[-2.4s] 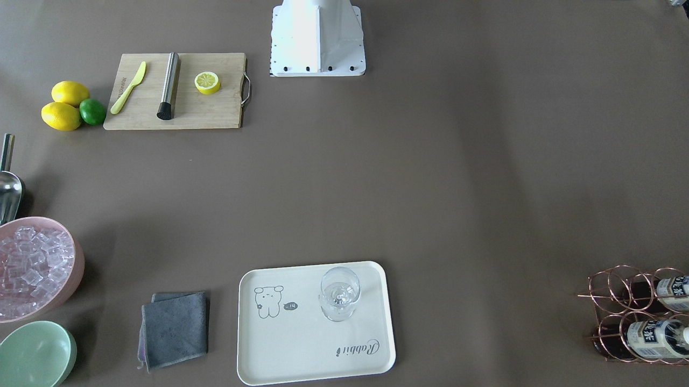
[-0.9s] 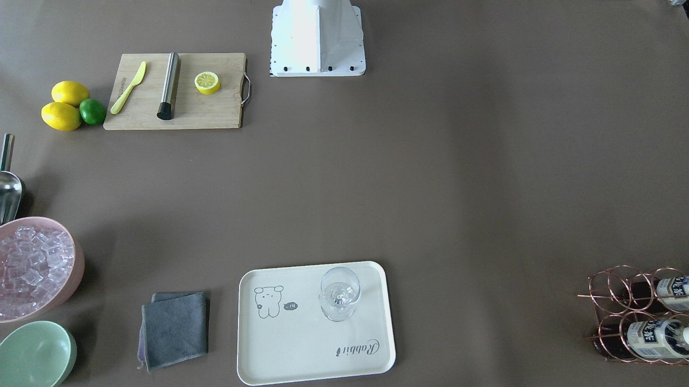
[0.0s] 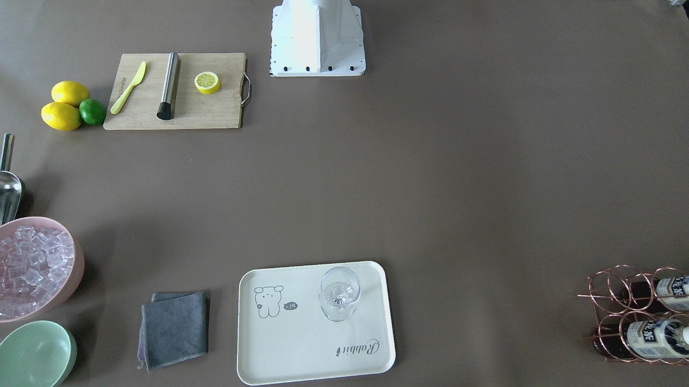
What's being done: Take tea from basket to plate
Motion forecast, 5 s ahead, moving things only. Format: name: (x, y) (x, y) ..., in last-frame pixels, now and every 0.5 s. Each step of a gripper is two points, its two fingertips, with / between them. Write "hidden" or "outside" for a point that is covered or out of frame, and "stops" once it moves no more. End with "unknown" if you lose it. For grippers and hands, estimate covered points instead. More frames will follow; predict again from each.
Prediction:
copper wire basket: (659, 314) (659, 314) (659, 314) (659, 314) (659, 314) (659, 314) (659, 314) (659, 314) (626, 274) (585, 226) (545, 177)
tea bottle with white cap: (646, 339) (646, 339) (646, 339) (646, 339) (646, 339) (646, 339) (646, 339) (646, 340) (609, 301) (564, 253) (518, 205)
tea bottle with white cap: (668, 293) (668, 293) (668, 293) (668, 293) (668, 293) (668, 293) (668, 294) (668, 294) (632, 253) (588, 202) (545, 151)
robot's left gripper: outside outside outside outside outside outside outside outside outside outside (629, 119)/(641, 130)
robot's right gripper: outside outside (41, 158)/outside (84, 185)/(40, 216) (91, 195)/(52, 234) (102, 198)/(64, 238) (106, 199)/(71, 239) (122, 190)/(91, 232) (151, 176)/(124, 218) (189, 148)/(169, 189) (211, 126)/(193, 168)

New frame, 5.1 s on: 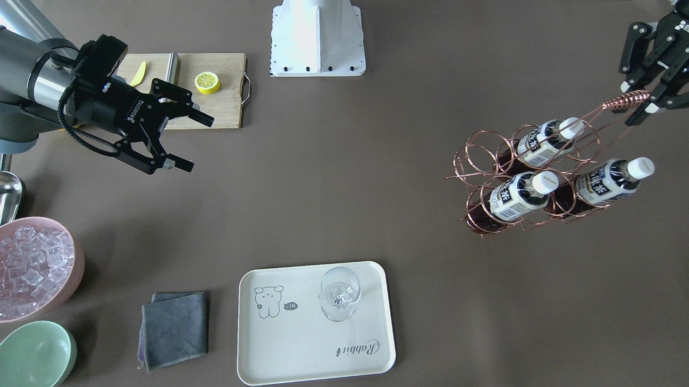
copper wire basket: (540, 172) (473, 158) (407, 144) (344, 132) (341, 142) stops
tea bottle with white cap: (514, 200) (443, 184) (373, 168) (308, 153) (303, 161) (301, 164) (301, 160) stops
tea bottle with white cap: (540, 145) (473, 134) (406, 124) (343, 115) (338, 123) stops
tea bottle with white cap: (601, 186) (529, 172) (456, 158) (389, 146) (383, 154) (380, 155) (379, 150) stops
robot's left gripper: (617, 114)/(629, 124) (485, 107)/(491, 117) (377, 92)/(380, 101) (340, 82)/(342, 91) (337, 84)/(339, 93) (334, 94)/(336, 102) (333, 94)/(335, 102) (334, 91)/(335, 99) (339, 88)/(340, 96) stops
robot's right gripper: (212, 125)/(193, 166) (223, 116)/(204, 157) (243, 105)/(226, 145) (250, 99)/(233, 138) (249, 99)/(231, 138) (239, 98)/(221, 138) (229, 99)/(211, 138) (232, 98)/(214, 137) (249, 92)/(233, 133) (284, 94)/(271, 134) (304, 104)/(292, 142)

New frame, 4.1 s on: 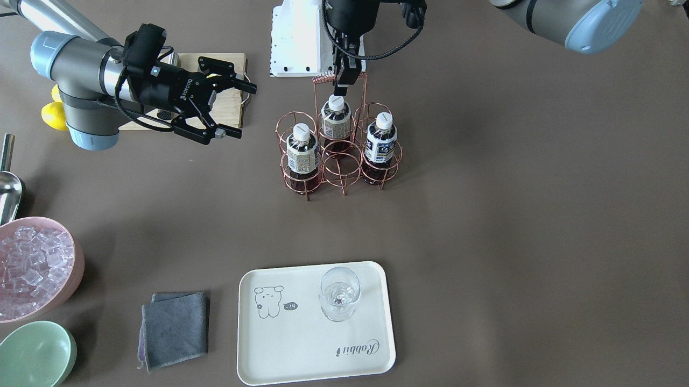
copper wire basket: (339, 146) (340, 146) (340, 146) (340, 146) (341, 146) (342, 145) (342, 146) (339, 147) (336, 147) (329, 144) (354, 153)
tea bottle with white cap: (303, 156) (303, 156) (303, 156) (303, 156) (303, 156) (303, 156) (299, 154) (292, 148) (280, 147) (257, 159) (232, 238)
tea bottle with white cap: (336, 124) (336, 124) (337, 124) (337, 124) (338, 124) (340, 124) (339, 124) (336, 126) (333, 127) (330, 124) (355, 134)
tea bottle with white cap: (380, 145) (380, 145) (380, 145) (380, 145) (381, 149) (383, 154) (382, 156) (380, 157) (376, 158) (371, 160) (397, 172)
robot's left gripper: (339, 88)/(341, 96) (341, 88)/(342, 97) (341, 89)/(342, 97) (342, 89)/(343, 97) (342, 88)/(344, 96) (343, 88)/(344, 96) (344, 88)/(345, 96) (344, 88)/(346, 96) (345, 88)/(346, 96) (348, 85)/(350, 93) (369, 87)/(371, 95)
robot's right gripper: (257, 91)/(243, 132) (292, 97)/(279, 137) (306, 105)/(294, 143) (309, 111)/(298, 146) (311, 115)/(302, 144) (311, 125)/(307, 138) (309, 125)/(304, 138) (303, 119)/(297, 133) (284, 106)/(276, 123) (257, 125)/(245, 145) (212, 227)/(193, 247)

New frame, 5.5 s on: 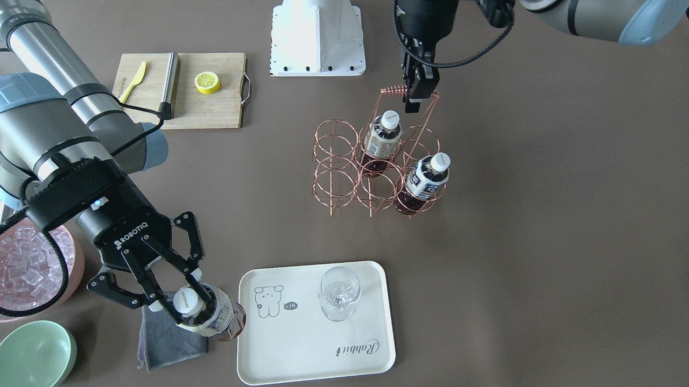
copper wire basket: (378, 161) (440, 182) (524, 209) (580, 241) (614, 270) (644, 293) (661, 308) stops
tea bottle with white cap: (210, 312) (228, 308) (252, 302) (262, 300) (260, 303) (256, 308) stops
tea bottle with white cap: (380, 143) (442, 162) (526, 189) (584, 219) (621, 248) (654, 273) (672, 285) stops
tea bottle with white cap: (423, 183) (488, 204) (578, 234) (636, 268) hidden hidden hidden hidden hidden hidden hidden
robot's left gripper: (424, 109)/(426, 118) (533, 132)/(537, 143) (644, 181)/(650, 193) outside outside outside outside outside outside outside outside
robot's right gripper: (210, 307)/(188, 324) (252, 295)/(233, 309) (262, 290)/(244, 302) (263, 289)/(246, 301) (270, 281)/(243, 301) (279, 266)/(233, 299) (268, 264)/(221, 306) (246, 252)/(201, 300) (206, 258)/(163, 303) (126, 265)/(81, 302) (19, 254)/outside

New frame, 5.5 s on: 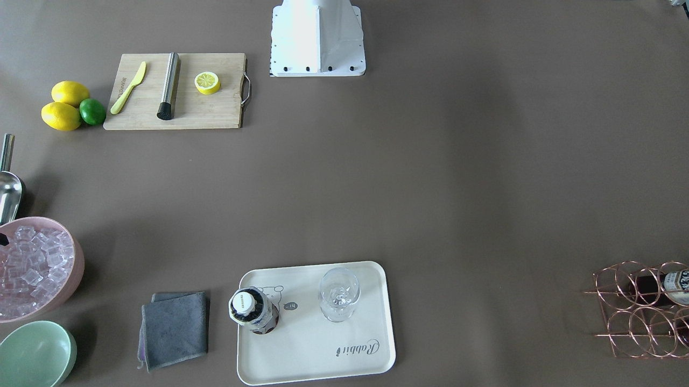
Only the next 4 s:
robot's left gripper: outside outside outside/(683, 117) outside/(672, 109) outside/(671, 105) outside/(678, 101) outside/(680, 102) outside/(684, 101) outside/(685, 99)
robot's right gripper: (2, 207)/outside outside outside outside outside outside stops

